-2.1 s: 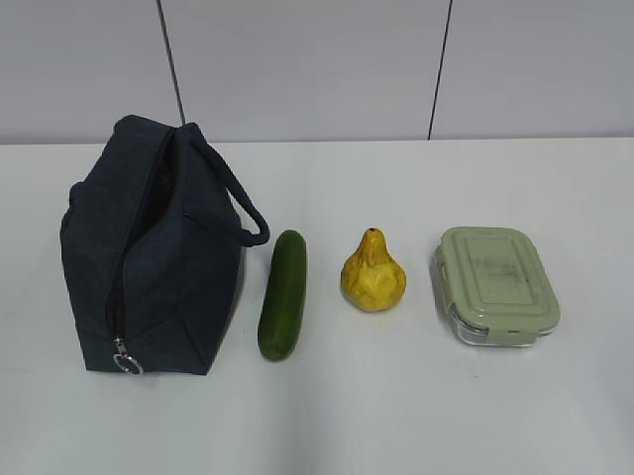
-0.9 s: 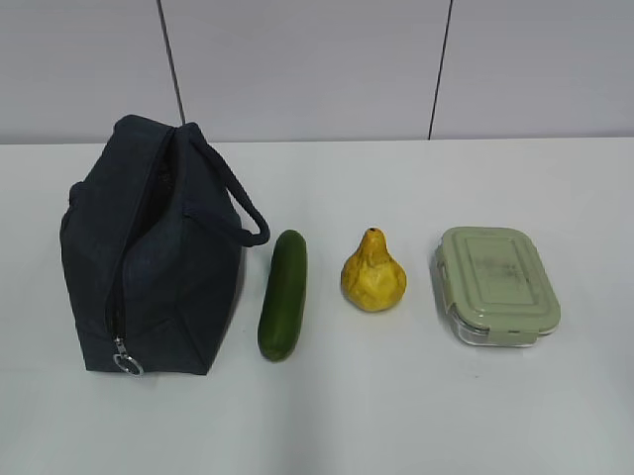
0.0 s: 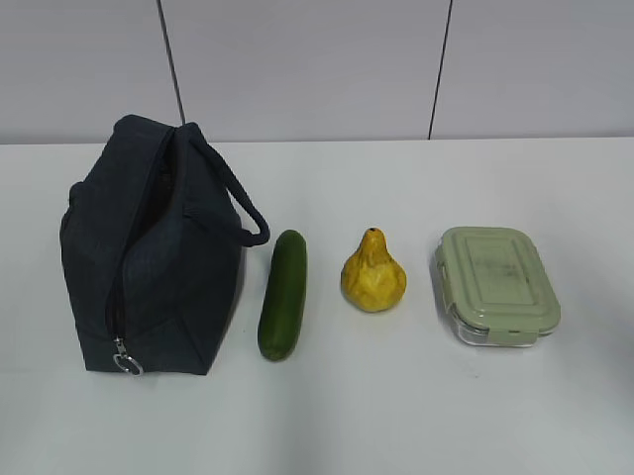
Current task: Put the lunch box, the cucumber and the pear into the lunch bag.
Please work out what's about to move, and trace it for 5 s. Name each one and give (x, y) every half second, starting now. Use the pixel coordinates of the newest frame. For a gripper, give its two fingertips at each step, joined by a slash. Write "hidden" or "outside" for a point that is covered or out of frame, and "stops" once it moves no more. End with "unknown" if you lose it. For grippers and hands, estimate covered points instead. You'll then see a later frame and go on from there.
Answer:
robot's right gripper: outside (583, 187)/outside (528, 181)/(574, 192) (566, 216)/(601, 232) (549, 229)/(580, 242) (551, 230)/(584, 245) (542, 285)/(573, 301) (535, 275)/(572, 292) (522, 258)/(557, 276) (513, 277)/(546, 297) (501, 276)/(529, 298)

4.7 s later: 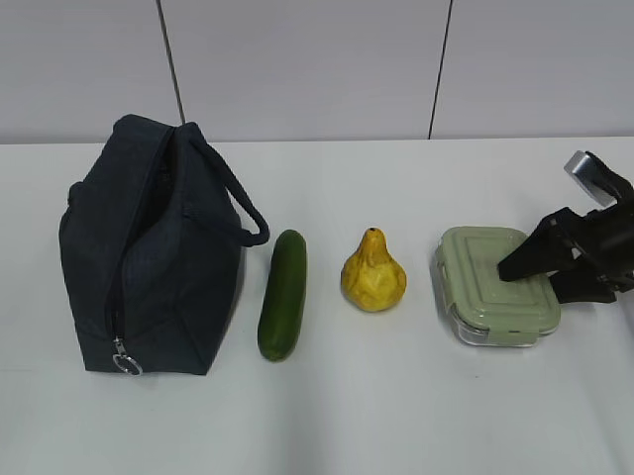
green-lidded lunch box: (496, 286) (493, 287) (491, 288) (491, 288) (490, 288) (484, 288) (479, 287) (478, 283) stops
robot's right gripper: (507, 278)/(537, 299) (501, 270)/(528, 291) (503, 278)/(529, 298) (506, 286)/(534, 306) (505, 282)/(529, 301) (504, 280)/(523, 296) (501, 275)/(519, 291) (498, 266)/(515, 283) stops

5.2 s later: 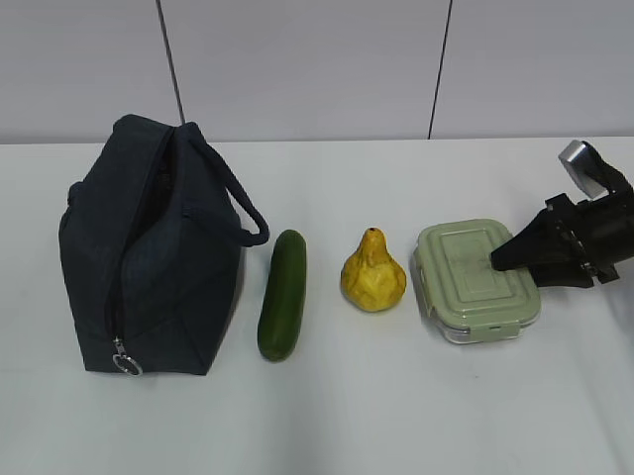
dark blue lunch bag: (154, 249) (154, 249) (154, 249) (154, 249) (154, 249) (155, 249) (157, 249) (160, 249) (157, 245) (146, 235) (148, 232)
robot's left gripper: outside outside outside outside (35, 202)/(63, 194) (101, 236)/(116, 233) (100, 228)/(114, 225) (96, 219)/(112, 216) (98, 200)/(99, 200) (69, 170)/(69, 170) (96, 170)/(97, 170)

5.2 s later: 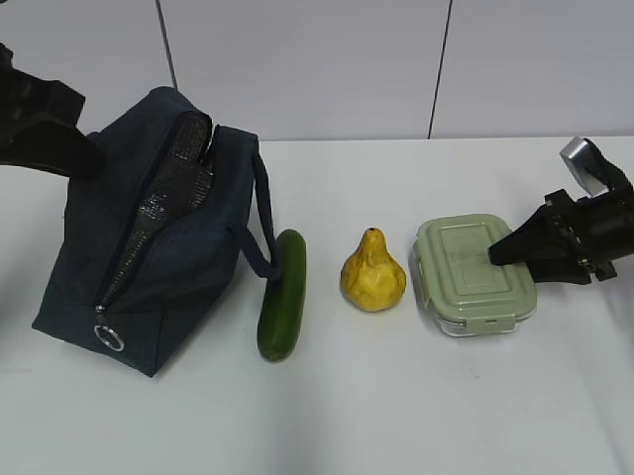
dark blue lunch bag: (153, 232) (153, 232) (153, 232) (153, 232) (153, 232) (153, 232) (153, 232) (148, 233) (136, 235) (142, 230) (173, 230)
green-lidded lunch box: (474, 274) (476, 263) (478, 240) (458, 204) (417, 166) (348, 129) (273, 90) (233, 112) (230, 146) (244, 177) (243, 191)
robot's left gripper: (96, 170)/(97, 170) (97, 169)/(97, 169) (97, 169)/(97, 169) (97, 169)/(97, 169) (97, 171)/(97, 171) (97, 171)/(98, 170) (97, 170)/(98, 170) (98, 170)/(98, 170) (99, 169)/(99, 169) (126, 141)/(126, 141) (157, 131)/(158, 131)
robot's right gripper: (496, 259)/(512, 275) (497, 248)/(513, 264) (502, 226)/(518, 242) (477, 201)/(493, 217) (445, 153)/(460, 172) (373, 118)/(387, 143) (307, 62)/(323, 89) (261, 104)/(283, 125) (256, 131)/(279, 148) (267, 163)/(291, 175) (267, 168)/(291, 178)

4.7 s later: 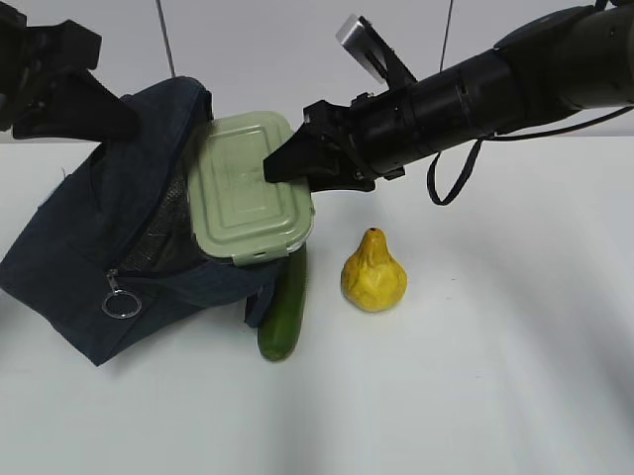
dark blue lunch bag: (146, 228) (188, 231) (191, 249) (191, 256) (188, 254) (186, 255) stops
green-lidded lunch box: (250, 188) (239, 193) (227, 227) (214, 252) (204, 260) (202, 263) (201, 265) stops
robot's left gripper: (134, 133)/(134, 133) (179, 140)/(179, 140) (195, 146)/(195, 146) (199, 180)/(199, 179) (191, 187)/(191, 187) (166, 203)/(167, 203) (155, 210)/(156, 210) (149, 211)/(150, 211) (149, 206)/(149, 206) stops
robot's right gripper: (270, 170)/(294, 180) (259, 170)/(284, 180) (234, 202)/(261, 209) (231, 230)/(258, 235) (231, 236)/(265, 242) (281, 204)/(312, 204) (353, 214)/(377, 202) (382, 238)/(410, 219) (366, 252)/(395, 237) (359, 248)/(388, 234) (355, 260)/(379, 249)

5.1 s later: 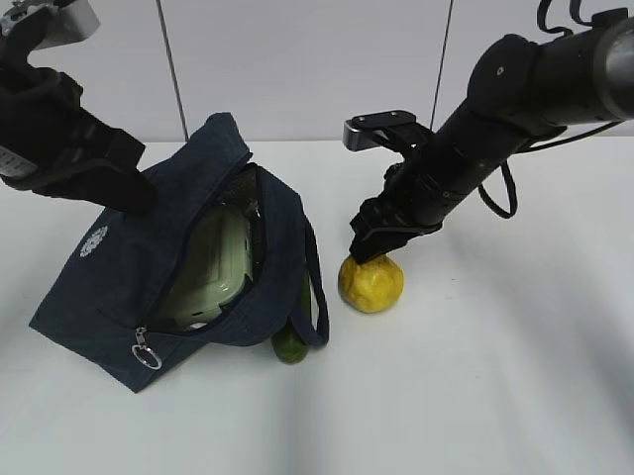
dark blue lunch bag: (182, 256) (182, 256) (182, 256) (182, 256) (182, 256) (182, 256) (184, 253) (183, 255) (181, 258) (157, 258) (110, 258)
green-lidded lunch box: (198, 266) (198, 266) (198, 266) (198, 266) (198, 266) (198, 266) (200, 266) (199, 267) (198, 267) (178, 262) hidden
yellow pear: (371, 276) (363, 270) (362, 250) (358, 227) (323, 200) (266, 202) (218, 197) hidden hidden hidden hidden
robot's left gripper: (149, 206)/(149, 206) (149, 206)/(149, 206) (149, 206)/(149, 206) (149, 207)/(149, 208) (148, 208)/(149, 208) (151, 208)/(151, 208) (162, 199)/(162, 199) (162, 199)/(162, 199) (147, 208)/(147, 208) (89, 234)/(89, 234) (2, 243)/(2, 243)
robot's right gripper: (356, 258)/(377, 248) (353, 249)/(369, 242) (351, 232)/(367, 225) (356, 200)/(372, 192) (324, 170)/(342, 167) (269, 162)/(287, 163) (220, 162)/(239, 164) (213, 176)/(242, 180) (277, 213)/(303, 205) (311, 237)/(331, 229) (319, 247)/(339, 239)

